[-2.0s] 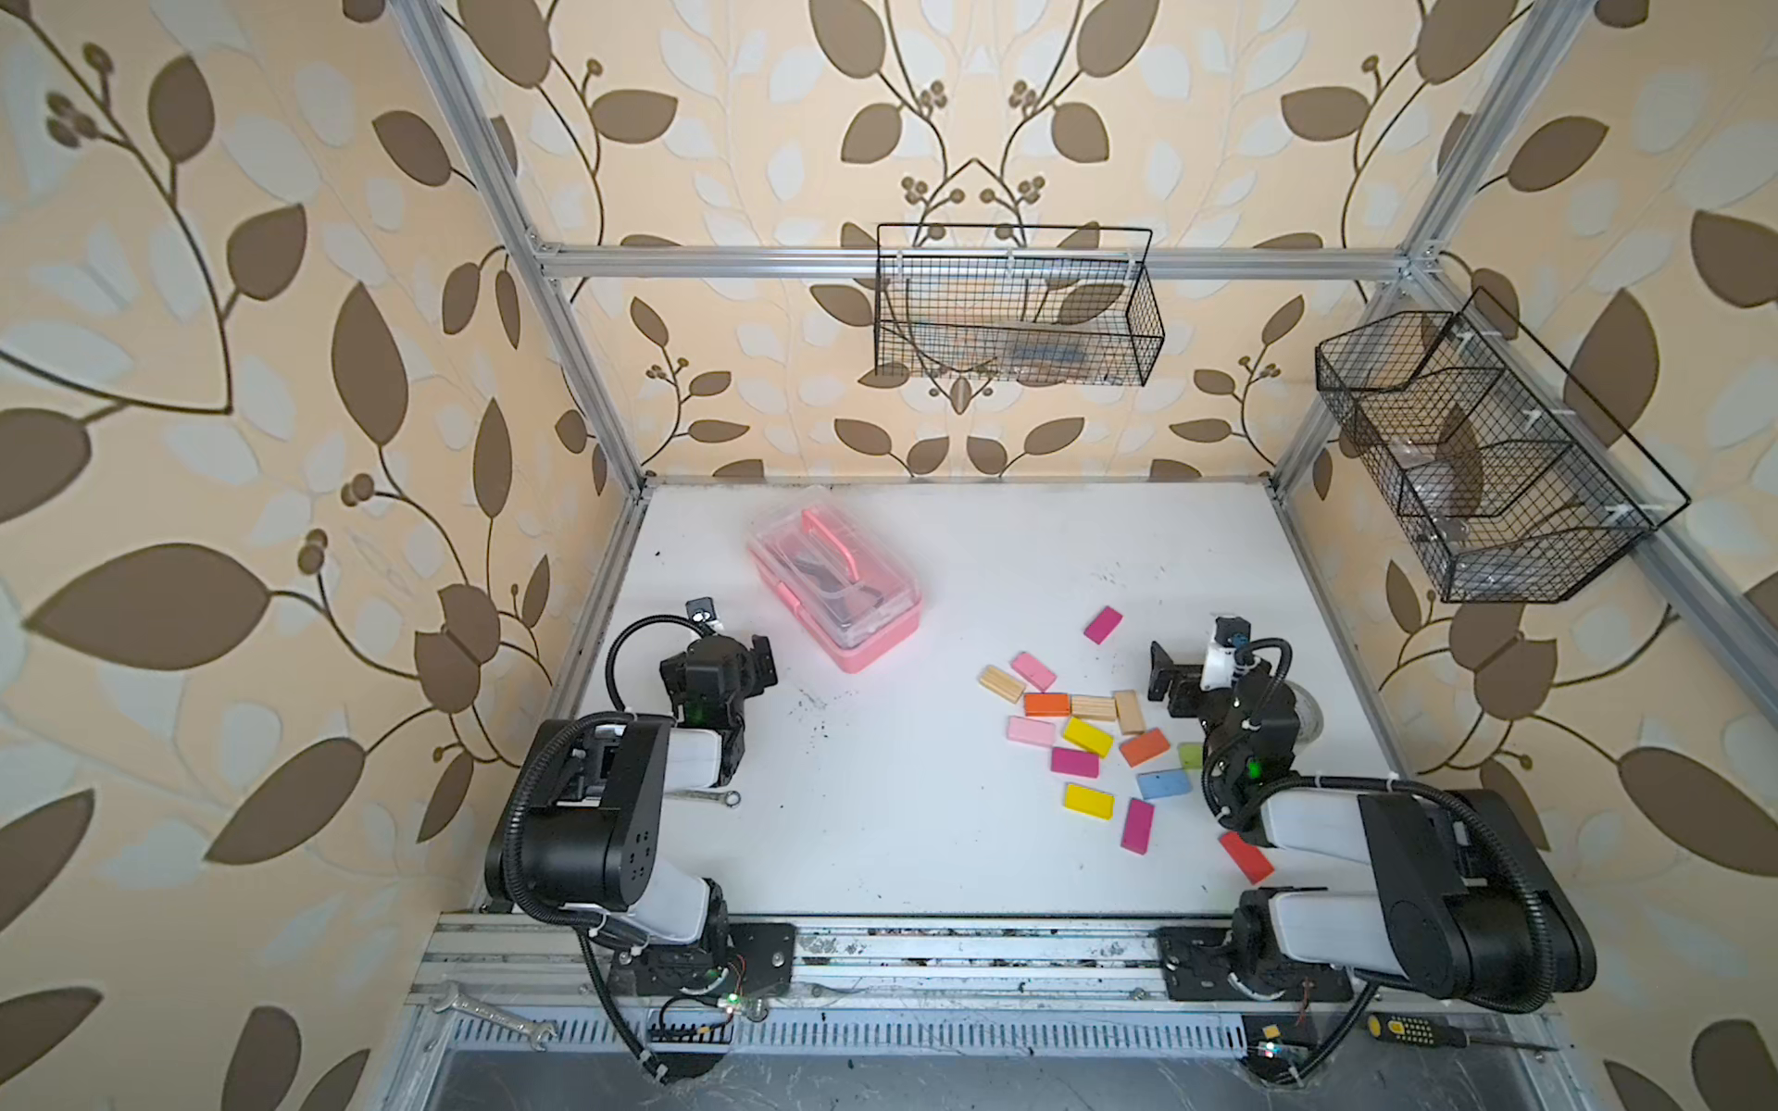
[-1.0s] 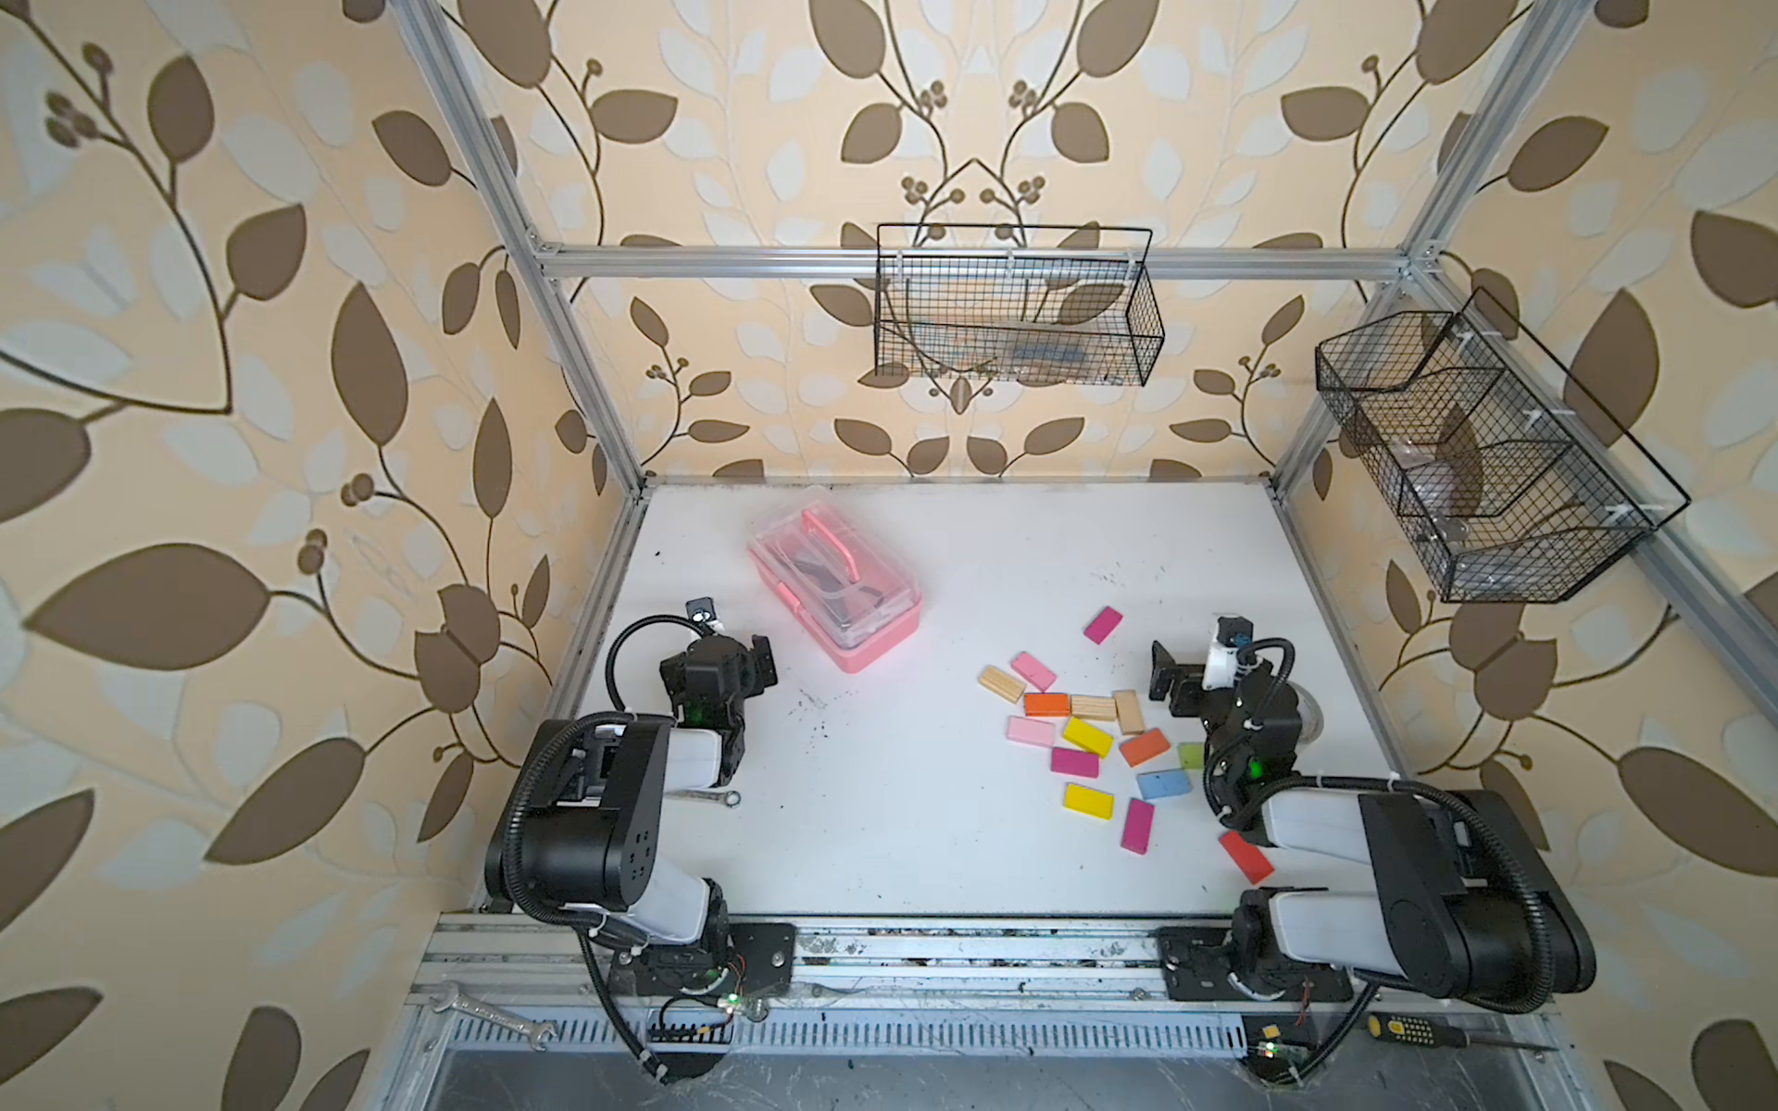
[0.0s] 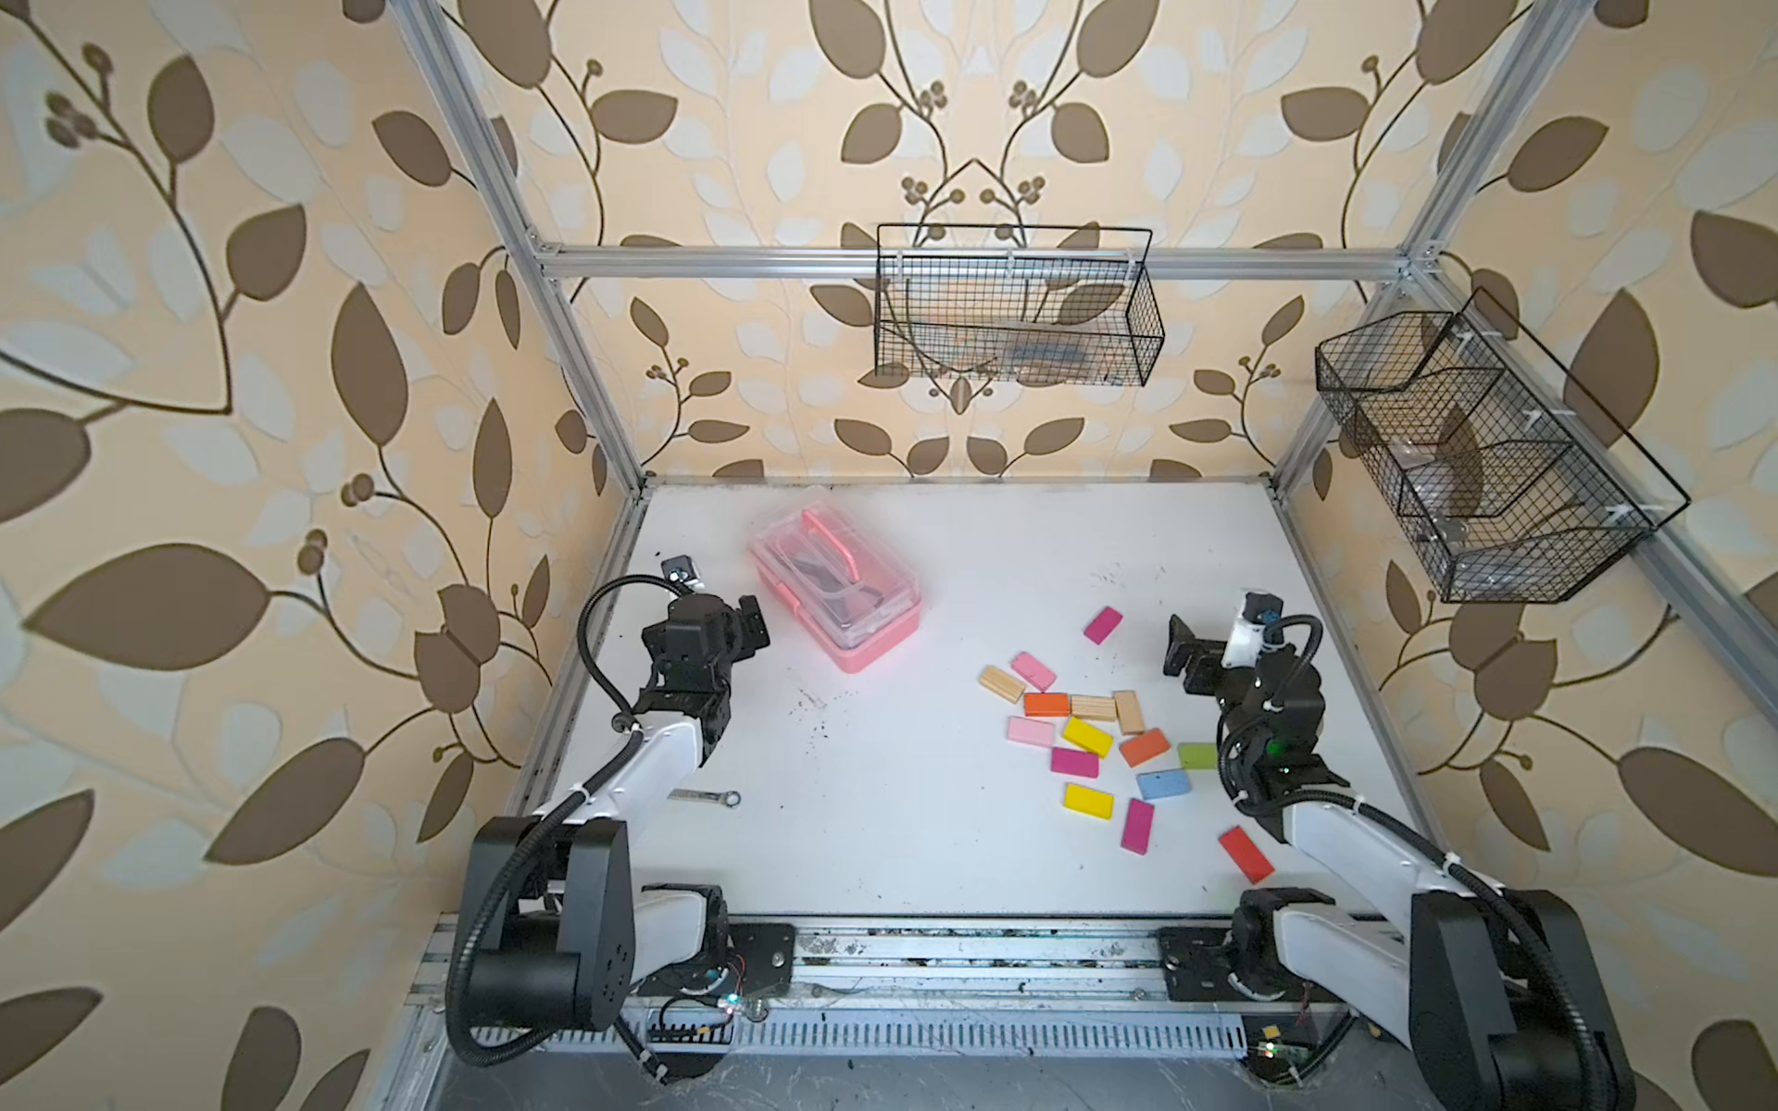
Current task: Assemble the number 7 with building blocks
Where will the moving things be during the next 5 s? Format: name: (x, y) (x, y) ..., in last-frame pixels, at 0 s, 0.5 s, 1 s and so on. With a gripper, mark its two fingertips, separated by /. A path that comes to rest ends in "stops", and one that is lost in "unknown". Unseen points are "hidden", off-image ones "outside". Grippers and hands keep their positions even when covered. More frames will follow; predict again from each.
pink plastic toolbox: (836, 586) (836, 586) (836, 586) (836, 586) (836, 586) (836, 586) (837, 582) (847, 567) (855, 549) stops
robot's left gripper: (674, 623)/(742, 602) (705, 619)/(771, 590) (823, 678)/(891, 672) (872, 682)/(939, 684) (931, 657)/(989, 669) (920, 669)/(975, 677) (822, 668)/(878, 662) (848, 629)/(901, 625) (891, 599)/(941, 597) (882, 610)/(934, 607) (849, 635)/(907, 630)
robot's right gripper: (1174, 618)/(1246, 623) (1156, 563)/(1222, 575) (1052, 673)/(1120, 668) (1077, 669)/(1137, 677) (1073, 676)/(1126, 688) (1029, 658)/(1079, 659) (1024, 663)/(1075, 662) (1022, 672)/(1073, 664) (1026, 661)/(1066, 655) (1026, 678)/(1062, 670) (1032, 662)/(1050, 657)

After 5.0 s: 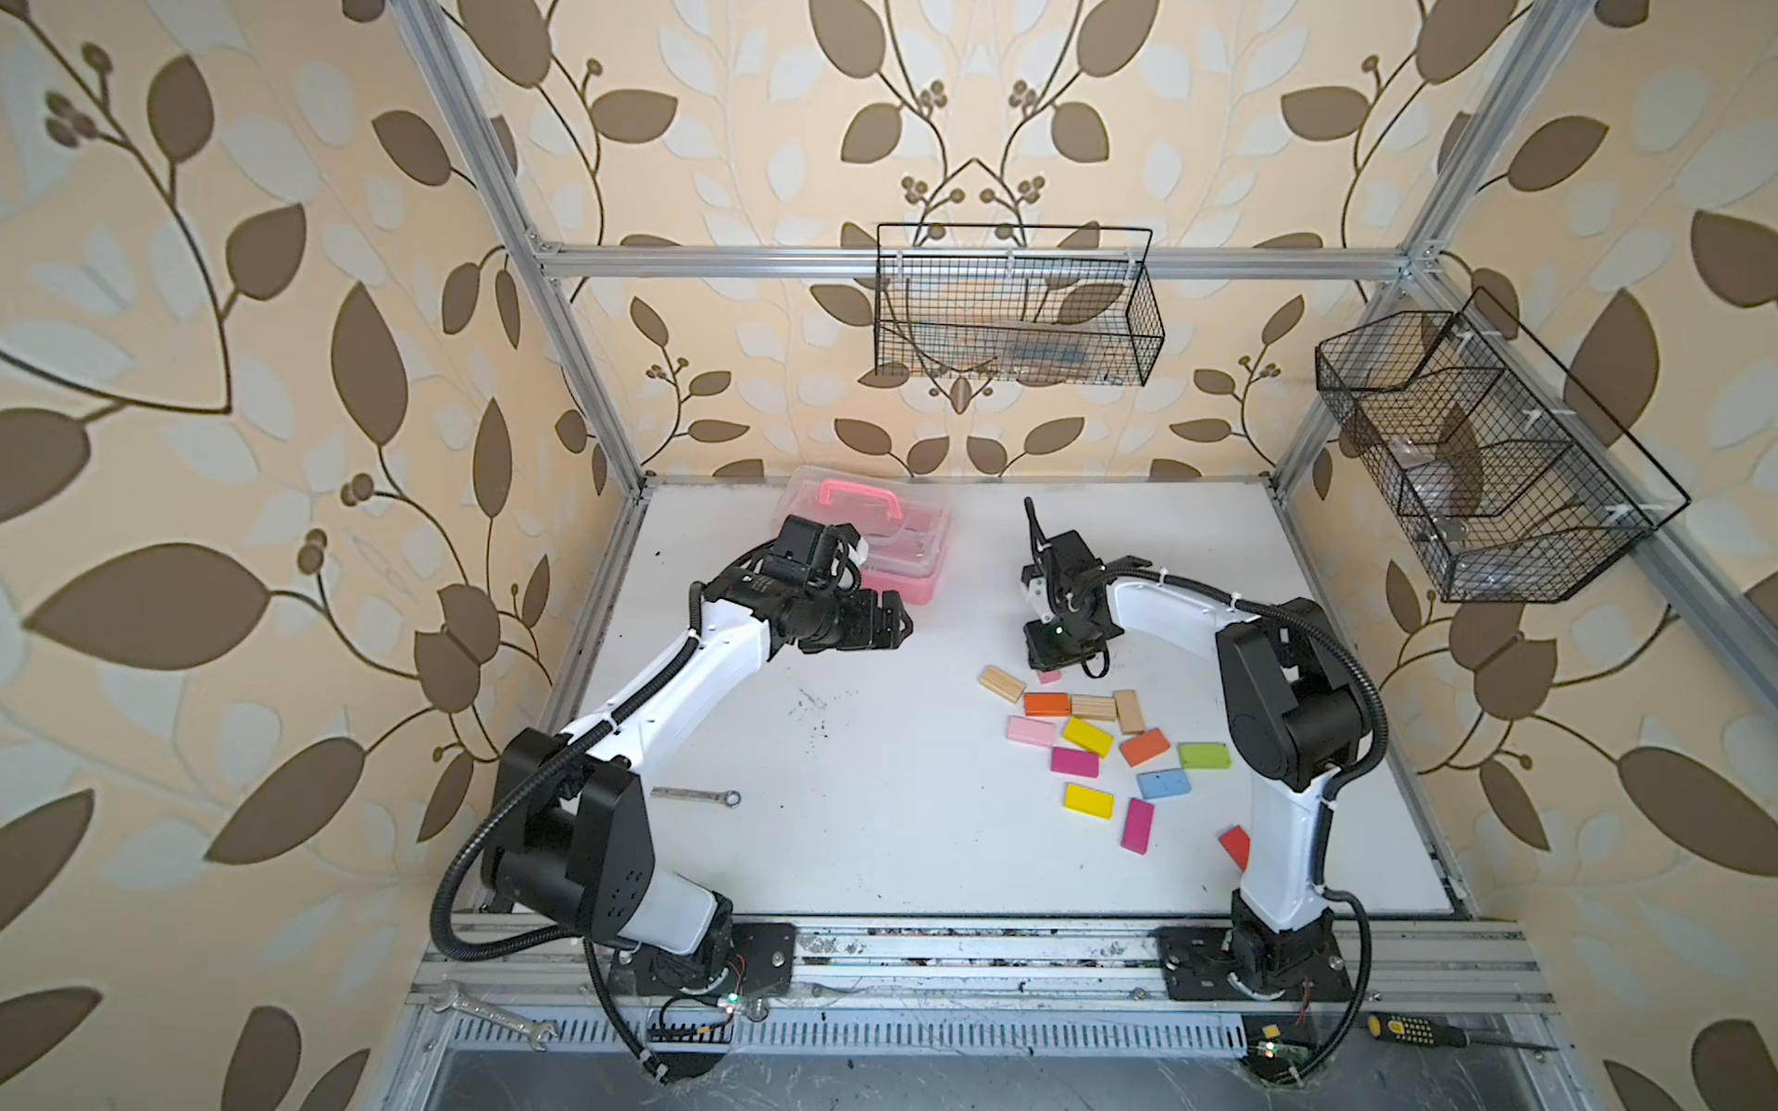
pink block: (1045, 667) hidden (845, 658) hidden hidden hidden (856, 678) stops
robot's left gripper: (853, 633)/(910, 628) (757, 662)/(823, 638) (684, 697)/(736, 647) (692, 702)/(744, 652) (696, 701)/(747, 652) (697, 700)/(748, 651) (702, 697)/(752, 649) (748, 686)/(797, 649) (774, 690)/(824, 660) stops
robot's right gripper: (1031, 663)/(1051, 658) (998, 622)/(1010, 612) (852, 648)/(857, 633) (842, 686)/(845, 671) (853, 690)/(856, 664) (853, 689)/(861, 643) (850, 643)/(869, 593) (995, 582)/(1042, 561) (1084, 606)/(1138, 627) (1087, 601)/(1129, 627) (1087, 610)/(1121, 633)

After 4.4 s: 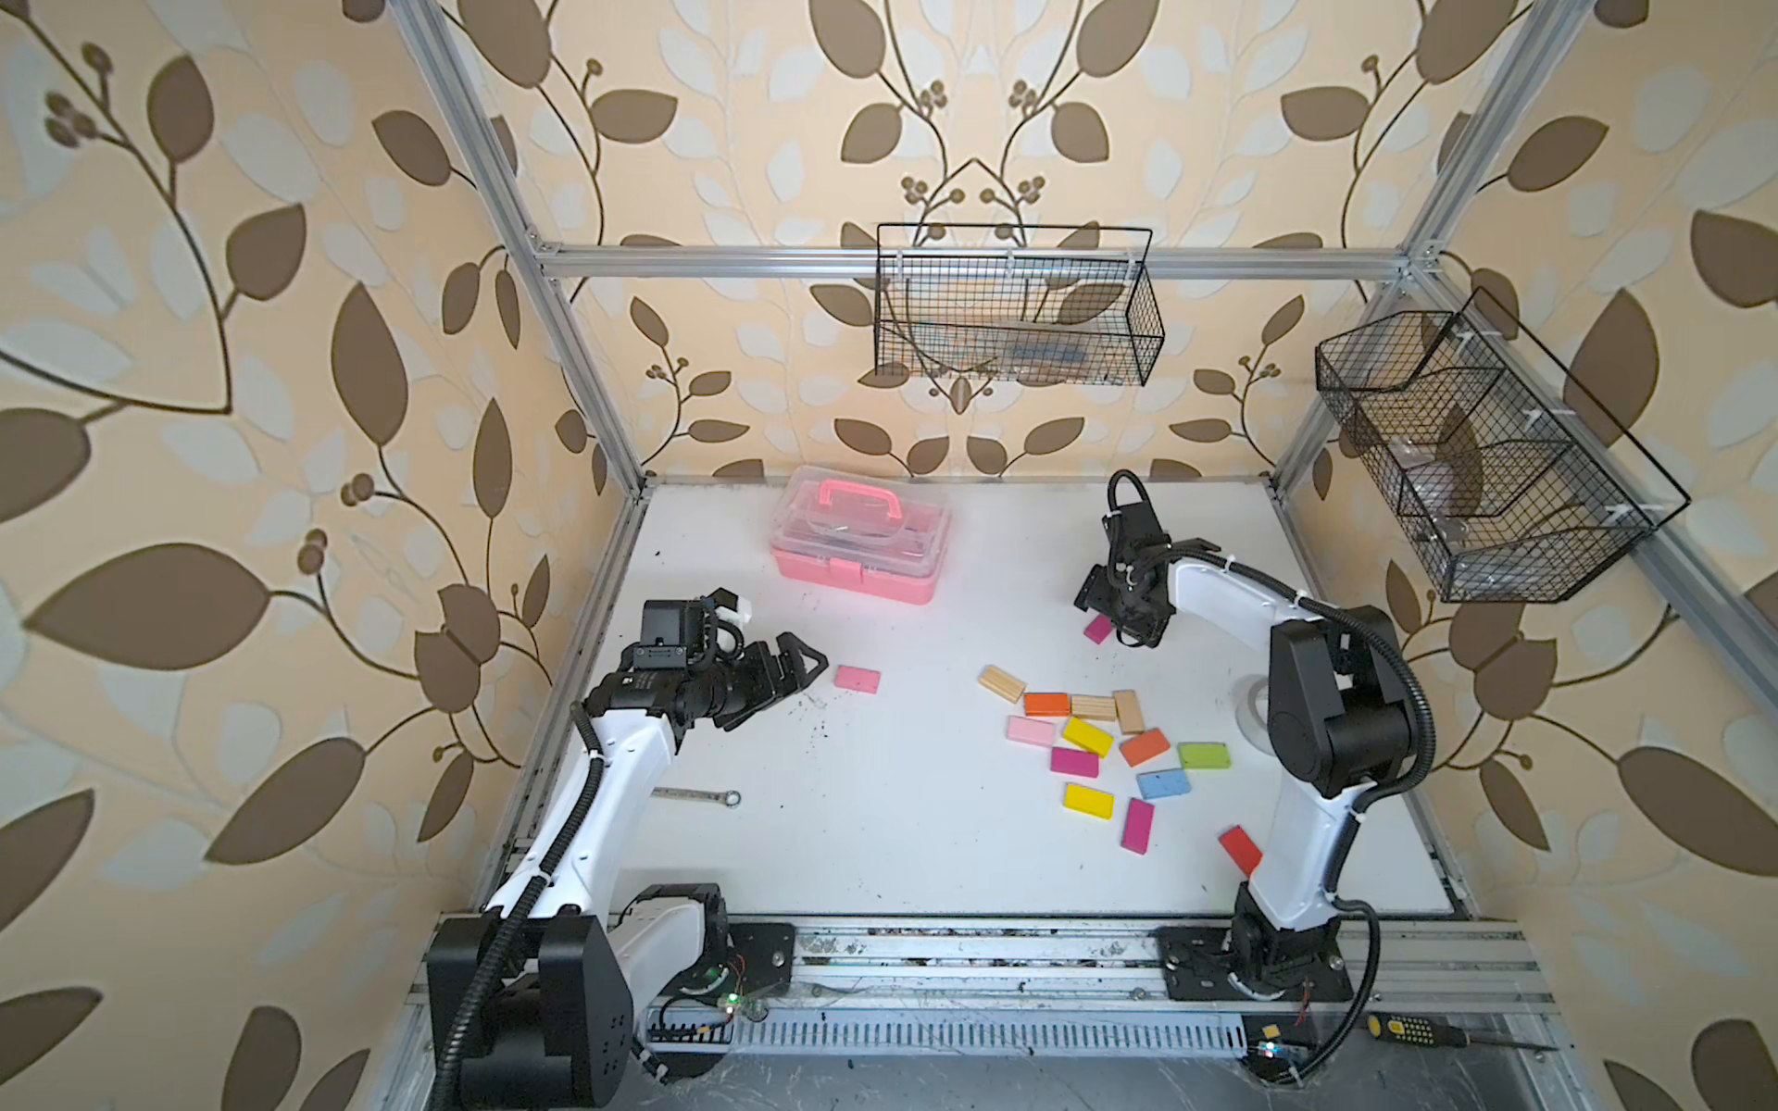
magenta block: (1103, 625) (1103, 625) (1103, 625) (1103, 625) (1107, 614) (1052, 553) (919, 607) (908, 667) (900, 679) stops
robot's right gripper: (1087, 603)/(1133, 629) (1087, 609)/(1122, 632) (1087, 615)/(1117, 634) (1094, 620)/(1109, 630) (1096, 618)/(1111, 626) (1045, 556)/(1061, 553) (921, 621)/(929, 604) (911, 683)/(913, 666) (901, 694)/(903, 679) stops

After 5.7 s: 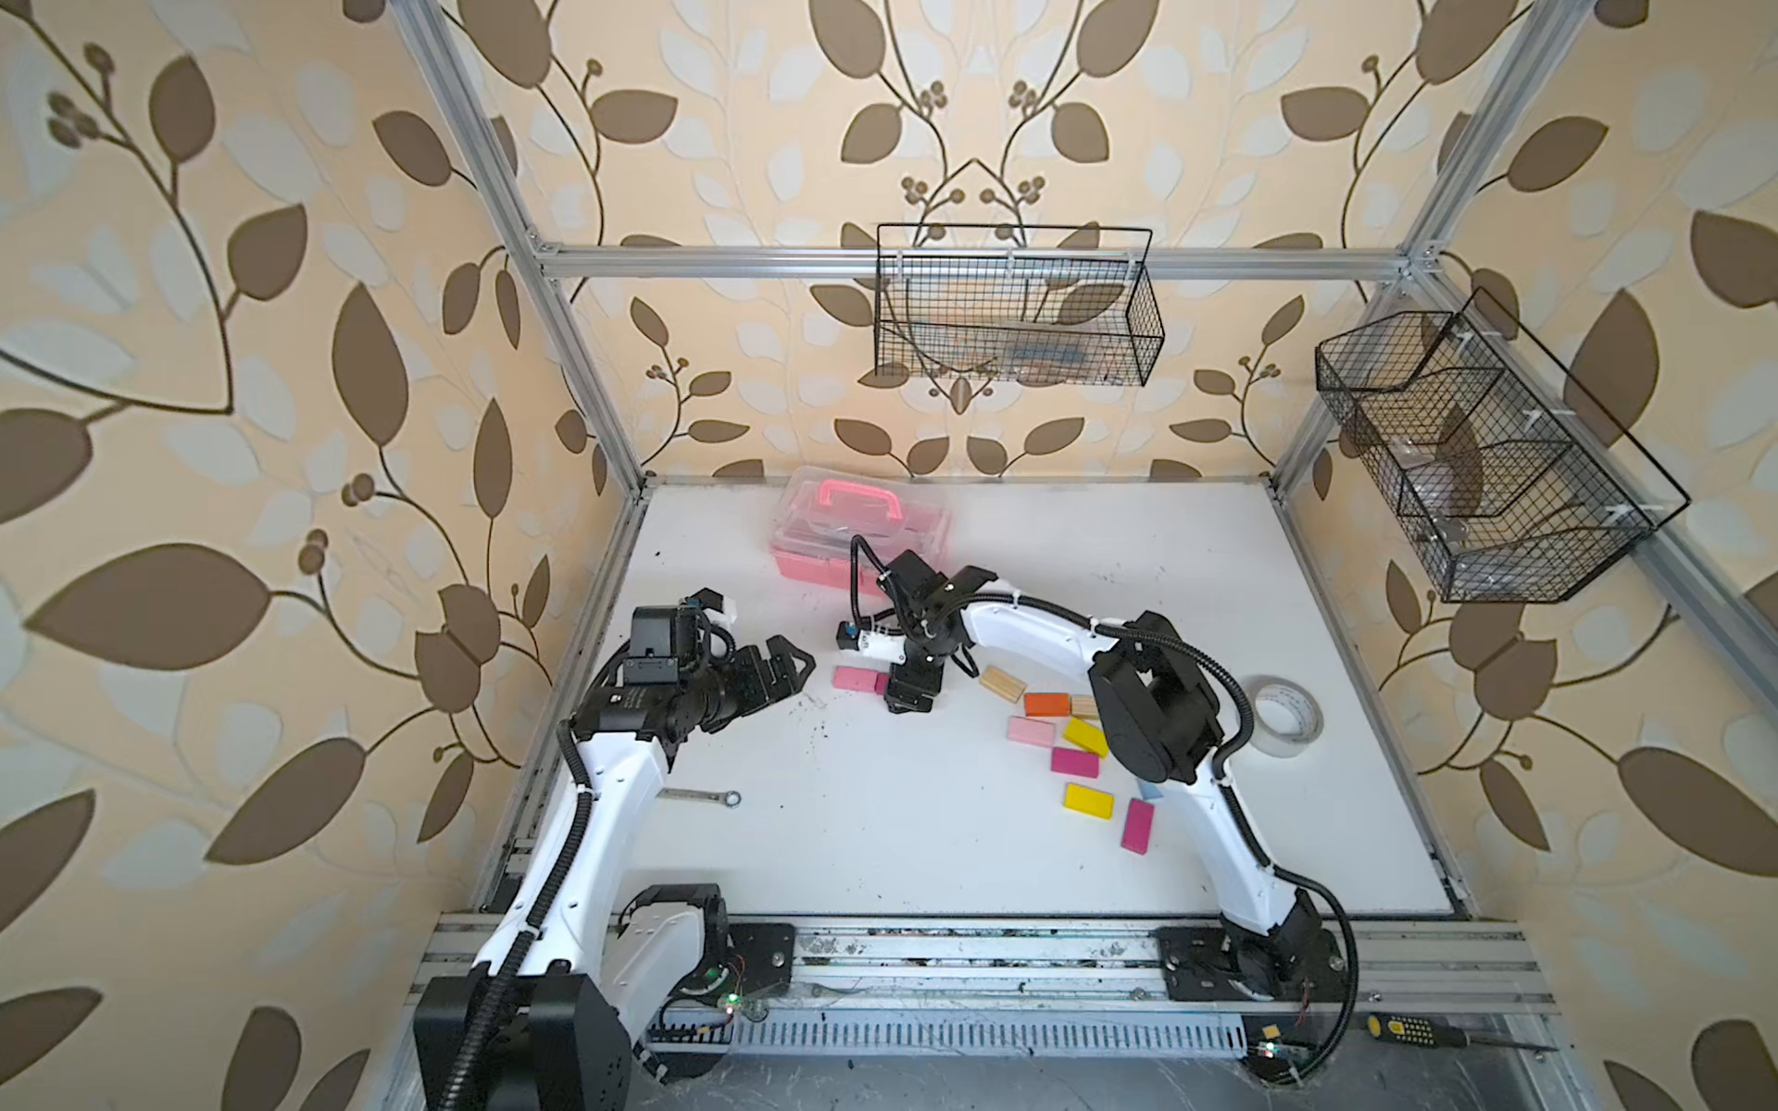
robot's left gripper: (755, 690)/(810, 662) (754, 689)/(810, 661) (810, 681)/(875, 675) (870, 636)/(936, 638) (854, 565)/(926, 559) (795, 607)/(862, 583) (801, 624)/(864, 598) (799, 617)/(860, 589) (792, 620)/(855, 591) stops
robot's right gripper: (892, 708)/(902, 657) (902, 663)/(925, 602) (1015, 580)/(1059, 569) (1051, 606)/(1093, 610) (1010, 567)/(1050, 537) (988, 654)/(1026, 624) (989, 686)/(1027, 663) (986, 695)/(1022, 667) (990, 683)/(1025, 657) (988, 695)/(1014, 675) (983, 696)/(995, 686)

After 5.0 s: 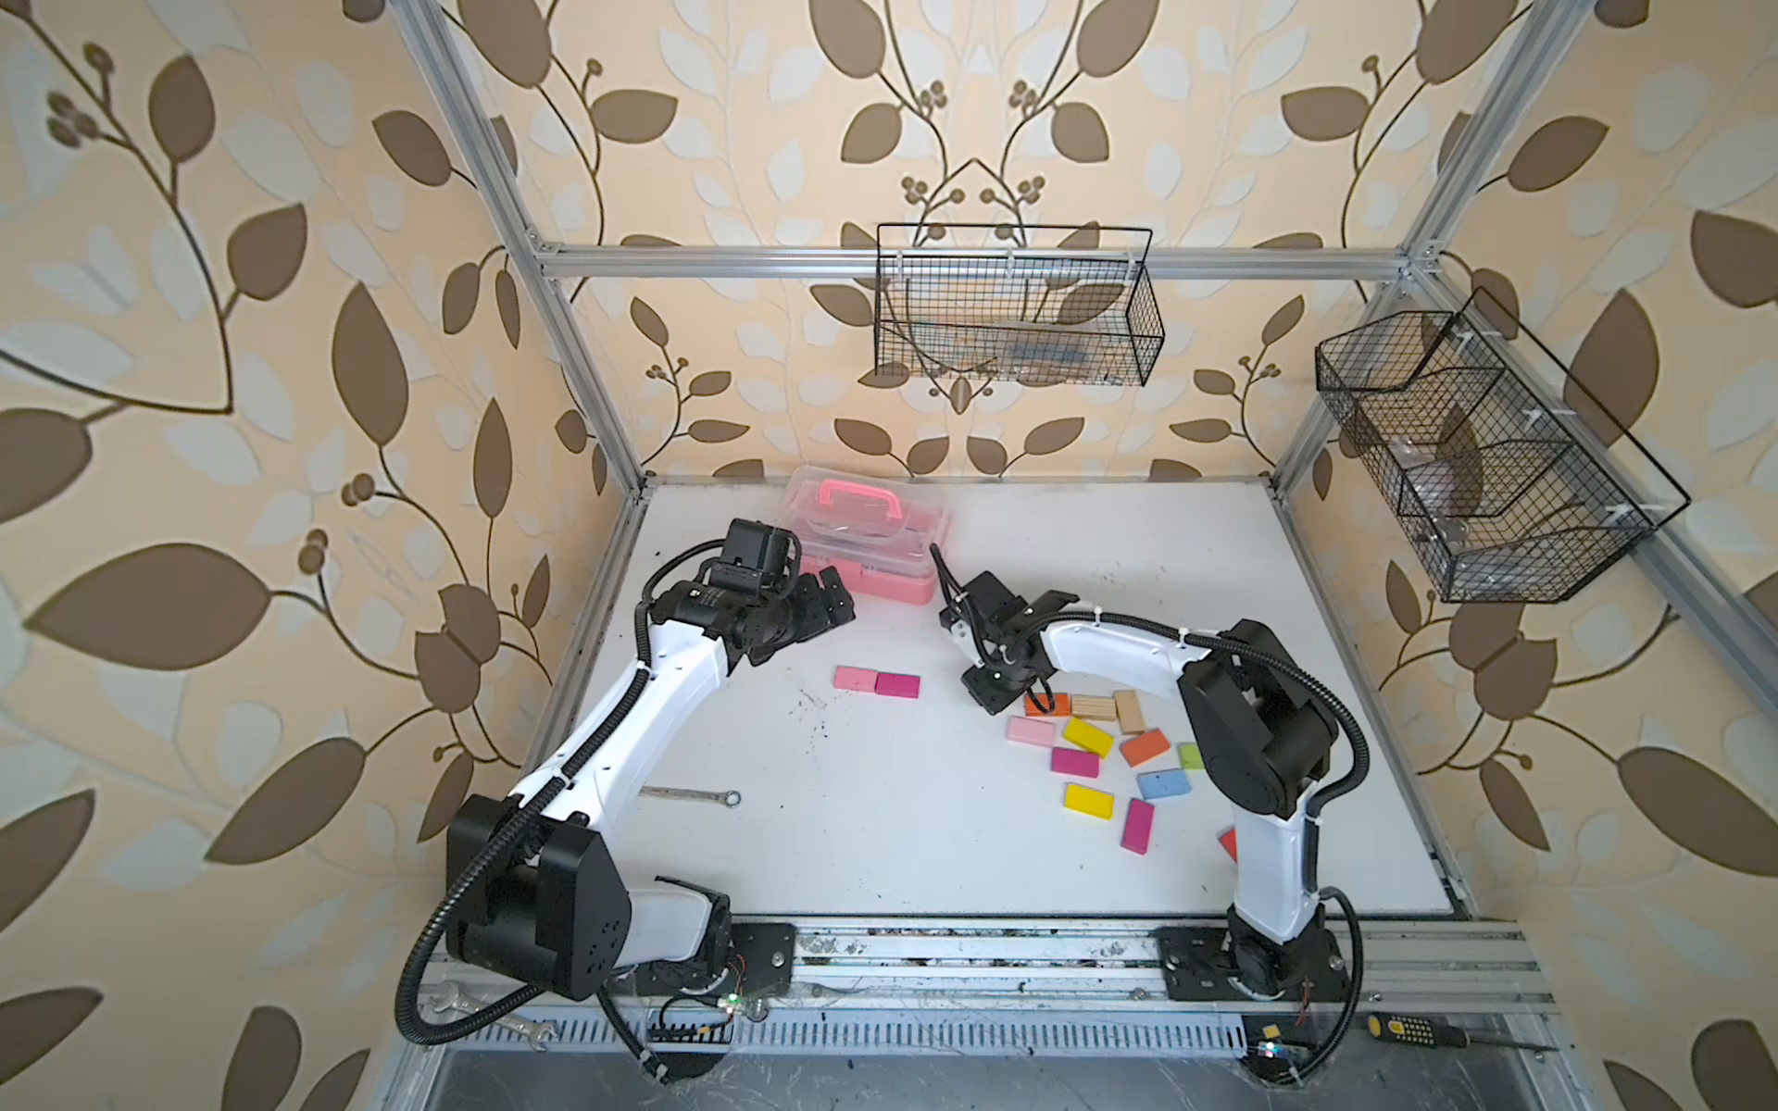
natural wood block: hidden (989, 661) (942, 692) (930, 736) (926, 742) (921, 737) stops
robot's left gripper: (787, 632)/(850, 602) (782, 637)/(845, 606) (771, 655)/(837, 625) (775, 657)/(845, 634) (772, 665)/(842, 642) (773, 665)/(844, 642) (773, 664)/(844, 643) (802, 689)/(869, 677) (875, 750)/(932, 748) (886, 755)/(934, 753) (891, 741)/(934, 740)
robot's right gripper: (983, 696)/(995, 686) (980, 658)/(995, 655) (930, 684)/(944, 686) (917, 737)/(931, 740) (915, 735)/(929, 738) (912, 730)/(926, 734) (897, 719)/(926, 728) (948, 678)/(977, 693) (1011, 670)/(1039, 686) (1032, 685)/(1059, 701) (1030, 689)/(1056, 705)

